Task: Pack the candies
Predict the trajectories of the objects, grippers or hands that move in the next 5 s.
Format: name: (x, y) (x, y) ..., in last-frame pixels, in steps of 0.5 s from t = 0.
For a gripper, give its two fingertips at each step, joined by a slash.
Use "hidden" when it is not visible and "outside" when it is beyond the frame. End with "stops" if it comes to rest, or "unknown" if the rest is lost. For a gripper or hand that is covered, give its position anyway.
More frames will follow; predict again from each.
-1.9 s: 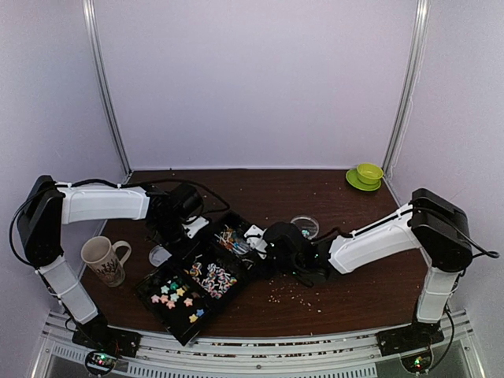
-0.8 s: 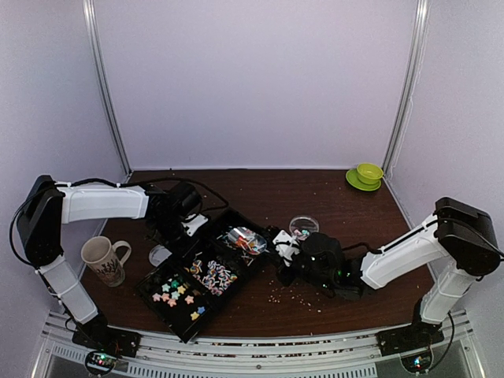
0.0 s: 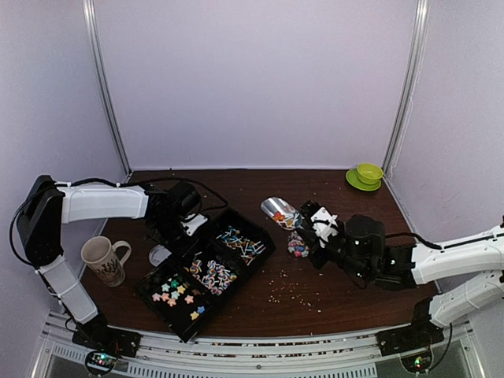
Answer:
metal scoop: (287, 218) (321, 217) (325, 223) (324, 229) (325, 230) (325, 230) (324, 231) (319, 231) (297, 236) (275, 246) (254, 249)
robot's right gripper: (299, 230)/(301, 228) (330, 229)/(332, 227) (335, 232)/(337, 231) (334, 235)/(336, 234) (338, 238)/(340, 236) (338, 236)/(340, 234) (337, 233)/(339, 231) (332, 233)/(334, 230) (312, 236)/(313, 234) (290, 244)/(291, 241) (279, 253)/(280, 250)

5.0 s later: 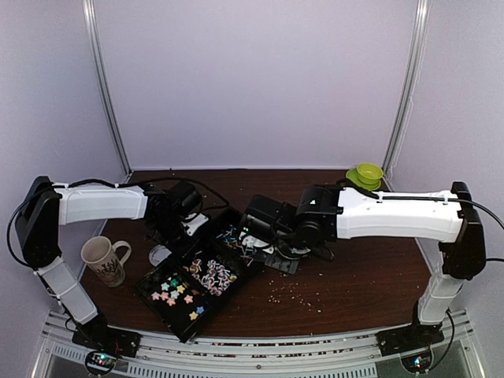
metal scoop: (252, 249) (244, 247) (236, 245) (230, 244) (230, 243) (238, 240) (246, 228) (264, 224) (296, 213) (322, 218) (322, 226)
robot's right gripper: (278, 253)/(279, 250) (273, 249)/(274, 246) (259, 249)/(260, 247) (244, 248)/(246, 246) (247, 251)/(248, 249) (251, 251)/(252, 249) (257, 237)/(259, 235) (272, 236)/(274, 234) (303, 221)/(305, 219) (334, 227)/(336, 226) (332, 236)/(333, 234)

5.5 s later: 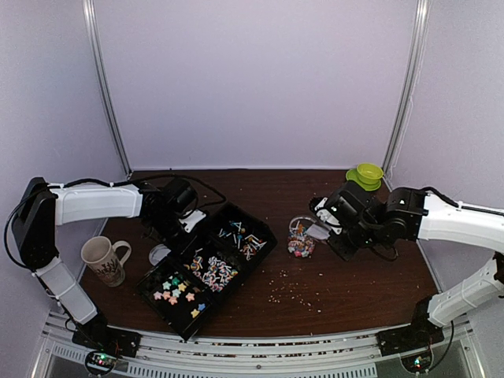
black three-compartment candy tray: (206, 269) (206, 269) (212, 279) (214, 283) (210, 280) (207, 279) stops
metal scoop: (322, 234) (312, 227) (295, 229) (282, 239) (267, 247) (252, 251) (240, 248) (234, 246) (231, 246) (236, 247) (243, 248)
robot's left gripper: (192, 255)/(193, 255) (192, 255)/(193, 255) (198, 262)/(199, 263) (207, 275)/(208, 275) (196, 263)/(197, 264) (196, 266)/(196, 267) stops
robot's right gripper: (334, 237)/(336, 235) (333, 227)/(335, 225) (302, 232)/(304, 230) (296, 235)/(297, 232) (288, 250)/(289, 247) (280, 255)/(281, 253) (269, 256)/(270, 254) (253, 253)/(254, 250) (242, 254)/(244, 252) (247, 258)/(248, 256) (252, 258)/(254, 257)

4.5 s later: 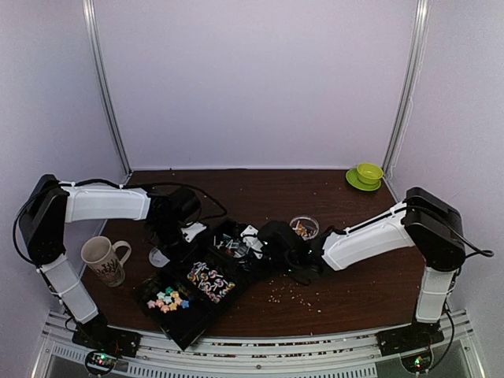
metal scoop: (236, 247) (243, 248) (249, 247) (261, 236) (285, 221) (315, 220) (321, 228) (324, 233) (328, 235) (328, 233) (323, 230)
robot's right gripper: (247, 258)/(248, 256) (252, 258)/(254, 257) (259, 258)/(260, 256) (273, 248)/(274, 246) (297, 231)/(299, 229) (328, 231)/(330, 230) (334, 238)/(336, 236) (336, 239)/(339, 238) (340, 240)/(342, 238) (341, 238)/(343, 235) (336, 239)/(338, 237)

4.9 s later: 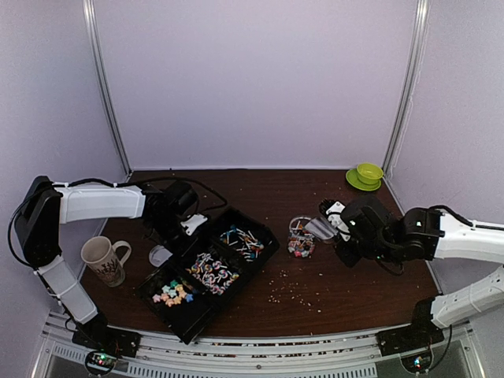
black three-compartment candy tray: (208, 272) (204, 267) (212, 236) (227, 216) (236, 210) (238, 213) (238, 216) (238, 217) (238, 217) (237, 217) (248, 211)
metal scoop: (324, 231) (321, 225) (324, 221) (326, 219) (327, 218) (326, 218) (325, 218) (323, 219) (324, 218) (327, 215) (329, 213)
robot's left gripper: (194, 259)/(194, 260) (189, 255)/(190, 256) (196, 228)/(197, 229) (211, 205)/(212, 205) (221, 208)/(222, 208) (220, 212)/(221, 211) (220, 212)/(224, 212) (213, 197)/(225, 196) (194, 209)/(208, 210) (202, 225)/(210, 227) (211, 224)/(213, 224)
robot's right gripper: (336, 238)/(338, 236) (331, 234)/(333, 233) (333, 231)/(335, 230) (335, 229)/(337, 228) (335, 229)/(337, 227) (334, 227)/(336, 225) (333, 228)/(335, 227) (332, 229)/(334, 228) (331, 230)/(333, 229) (337, 226)/(339, 225) (339, 225)/(341, 223)

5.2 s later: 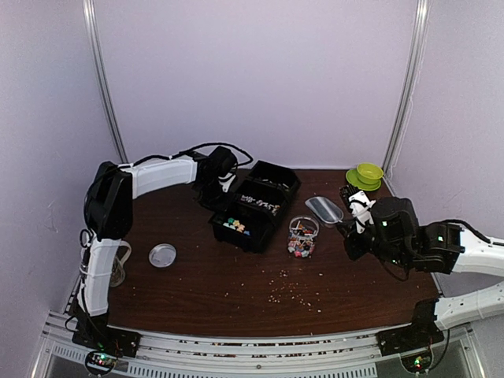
black three-compartment candy tray: (256, 206) (259, 198) (258, 195) (258, 195) (258, 195) (256, 188) (253, 182) stops
metal scoop: (329, 213) (332, 215) (332, 217) (331, 217) (334, 215) (348, 216) (362, 218) (363, 223) stops
robot's left gripper: (222, 213)/(224, 213) (221, 182)/(233, 190) (204, 165)/(224, 172) (210, 217)/(239, 218) (223, 231)/(248, 233) (214, 223)/(232, 225) (200, 211)/(221, 212) (185, 201)/(213, 201) (161, 199)/(191, 203) (159, 210)/(188, 217) (147, 185)/(176, 194)
robot's right gripper: (339, 225)/(341, 224) (341, 227)/(343, 226) (340, 228)/(342, 226) (340, 227)/(342, 226) (342, 226)/(345, 224) (358, 217)/(361, 217) (365, 225)/(367, 225) (369, 232)/(371, 232) (363, 233)/(367, 233) (363, 235)/(369, 235) (356, 209)/(384, 213)

